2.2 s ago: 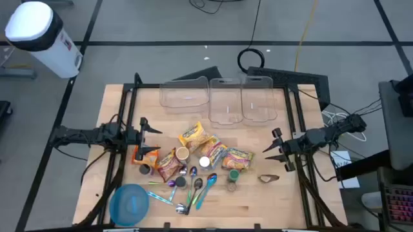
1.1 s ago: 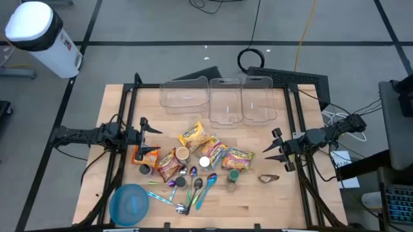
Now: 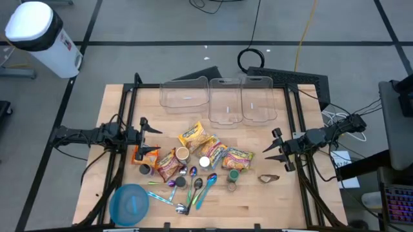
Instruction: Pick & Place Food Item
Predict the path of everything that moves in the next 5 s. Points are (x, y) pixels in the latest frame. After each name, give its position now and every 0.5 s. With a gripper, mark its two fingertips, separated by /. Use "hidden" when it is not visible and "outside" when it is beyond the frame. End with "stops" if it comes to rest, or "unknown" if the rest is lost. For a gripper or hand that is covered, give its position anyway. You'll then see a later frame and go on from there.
robot's left gripper: (163, 134)/(161, 148) (163, 134)/(161, 148) (163, 134)/(161, 148) (163, 134)/(161, 148) (163, 134)/(161, 148) (158, 128)/(157, 143) (160, 129)/(157, 141) (158, 132)/(158, 141) (149, 140)/(153, 150) (152, 142)/(157, 151) (151, 144)/(156, 153)

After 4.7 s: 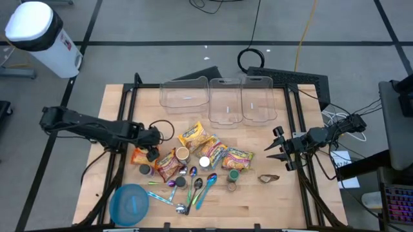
orange snack packet: (145, 155) (145, 155) (147, 153) (166, 120) (192, 108) (210, 104) (219, 109) (219, 111) (219, 113) (220, 116) (252, 84)
robot's left gripper: (151, 142)/(157, 152) (151, 147)/(154, 152) (157, 145)/(157, 145) (168, 109)/(168, 109) (196, 102)/(196, 102) (213, 96)/(213, 96) (222, 110)/(222, 110) (222, 110)/(222, 110) (221, 110)/(221, 111) (219, 109)/(221, 115) (208, 98)/(216, 111)
robot's right gripper: (264, 159)/(262, 153) (264, 159)/(262, 153) (264, 159)/(262, 153) (264, 159)/(262, 153) (264, 157)/(262, 152) (268, 140)/(267, 134) (252, 130)/(256, 120) (225, 120)/(229, 108) (224, 117)/(226, 112) (226, 116)/(226, 115) (254, 85)/(254, 85)

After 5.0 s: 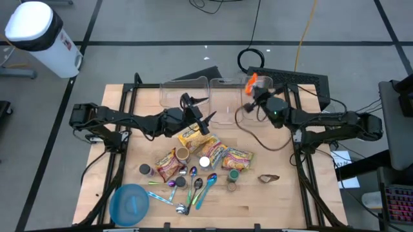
red noodle packet: (168, 165) (168, 165) (168, 165) (168, 165) (168, 165) (168, 165) (167, 166) (161, 169) stops
tan-topped spice jar: (183, 155) (183, 155) (183, 155) (183, 155) (183, 155) (182, 156) (181, 158) (177, 163) stops
gray-lidded purple spice jar: (146, 170) (146, 170) (146, 170) (146, 170) (146, 170) (146, 170) (145, 171) (140, 173) stops
robot's left gripper: (208, 98)/(216, 111) (210, 100)/(217, 113) (210, 100)/(218, 113) (210, 100)/(217, 114) (208, 104)/(215, 117) (187, 122)/(193, 133) (190, 132)/(195, 141) (193, 131)/(197, 141) (193, 135)/(196, 145) (190, 134)/(194, 144) (190, 136)/(192, 144)
robot's right gripper: (254, 85)/(254, 85) (253, 84)/(253, 84) (248, 85)/(249, 84) (245, 88)/(254, 82) (240, 113)/(244, 101) (239, 117)/(242, 105) stops

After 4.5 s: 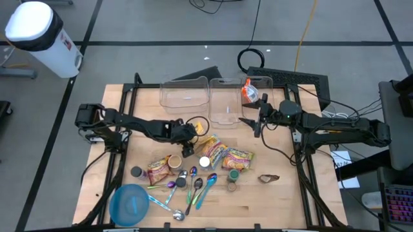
yellow noodle packet: (194, 135) (194, 132) (194, 128) (196, 123) (206, 119) (208, 126) (208, 126) (210, 122) (230, 108) (250, 93) (257, 89)
robot's left gripper: (190, 134)/(194, 144) (190, 136)/(192, 144) (190, 137)/(192, 140) (192, 122)/(192, 122) (201, 119)/(201, 120) (202, 126)/(202, 127) (202, 126)/(202, 126) (202, 121)/(202, 123) (196, 108)/(201, 117) (197, 110)/(203, 121) (197, 110)/(203, 121)
robot's right gripper: (239, 117)/(242, 105) (239, 117)/(242, 105) (239, 117)/(242, 105) (239, 117)/(242, 105) (232, 124)/(234, 111) (220, 133)/(222, 120) (221, 131)/(221, 128) (222, 123)/(222, 123) (238, 100)/(238, 100) (253, 83)/(253, 83) (261, 81)/(261, 81)

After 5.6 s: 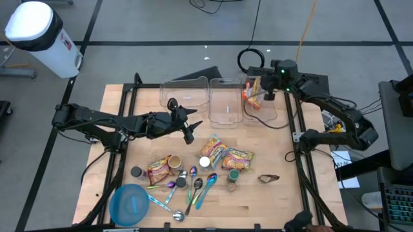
red noodle packet: (160, 170) (160, 170) (160, 170) (160, 170) (160, 170) (160, 170) (160, 170) (160, 170) (159, 171) (159, 159) (158, 148)
robot's left gripper: (197, 110)/(203, 121) (197, 110)/(203, 121) (197, 111)/(202, 121) (197, 111)/(202, 121) (197, 111)/(202, 121) (197, 111)/(202, 121) (181, 124)/(185, 134) (161, 141)/(166, 150) (163, 151)/(167, 160) (163, 155)/(166, 161) (163, 152)/(163, 152)
robot's right gripper: (260, 76)/(260, 76) (266, 73)/(266, 73) (260, 76)/(260, 76) (261, 79)/(261, 79) (255, 76)/(264, 70) (244, 81)/(255, 71) (232, 116)/(238, 102) stops

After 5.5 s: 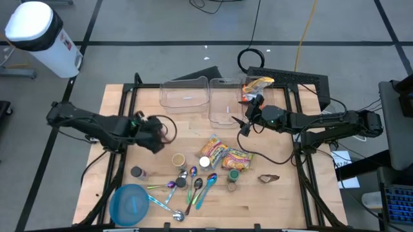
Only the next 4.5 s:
red noodle packet: (157, 137) (178, 114) (200, 105) (210, 106) (211, 108) (210, 110) (220, 110) (250, 95) (263, 87) (264, 87)
robot's left gripper: (157, 127)/(158, 127) (170, 100)/(170, 100) (196, 95)/(196, 95) (205, 98)/(206, 98) (207, 100)/(207, 100) (207, 100)/(207, 100) (205, 104)/(210, 111) (199, 102)/(208, 115) stops
robot's right gripper: (232, 116)/(238, 103) (231, 115)/(238, 102) (227, 117)/(233, 103) (219, 117)/(224, 104) (212, 118)/(217, 106) (214, 114)/(216, 110) (221, 112)/(221, 112) (257, 93)/(257, 93) (268, 90)/(268, 90) (270, 92)/(270, 92)

